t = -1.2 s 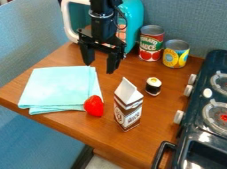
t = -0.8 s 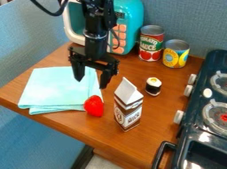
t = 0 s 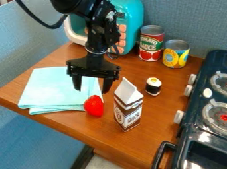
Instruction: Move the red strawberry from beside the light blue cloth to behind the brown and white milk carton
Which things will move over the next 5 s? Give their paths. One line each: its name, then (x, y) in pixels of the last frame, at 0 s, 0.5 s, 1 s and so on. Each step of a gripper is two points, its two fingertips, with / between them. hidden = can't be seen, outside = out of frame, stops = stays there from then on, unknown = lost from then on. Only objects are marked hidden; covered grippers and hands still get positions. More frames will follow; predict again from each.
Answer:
red strawberry: (94, 106) (94, 106) (98, 105) (99, 105) (99, 102) (103, 83) (106, 64) (114, 67) (119, 69) stops
black robot gripper: (78, 91)/(104, 93) (84, 99)/(109, 96) (87, 107)/(110, 102) (86, 112)/(110, 107) (87, 108)/(110, 105) (92, 87)/(112, 88) (98, 66)/(114, 71) (106, 68)/(122, 74) (110, 69)/(126, 75) (110, 71)/(128, 76) (110, 72)/(129, 77)

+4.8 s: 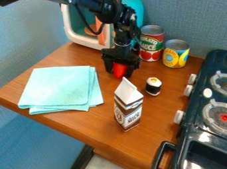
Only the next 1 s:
black robot gripper: (109, 73)/(128, 78) (108, 70)/(128, 74) (100, 70)/(122, 74)

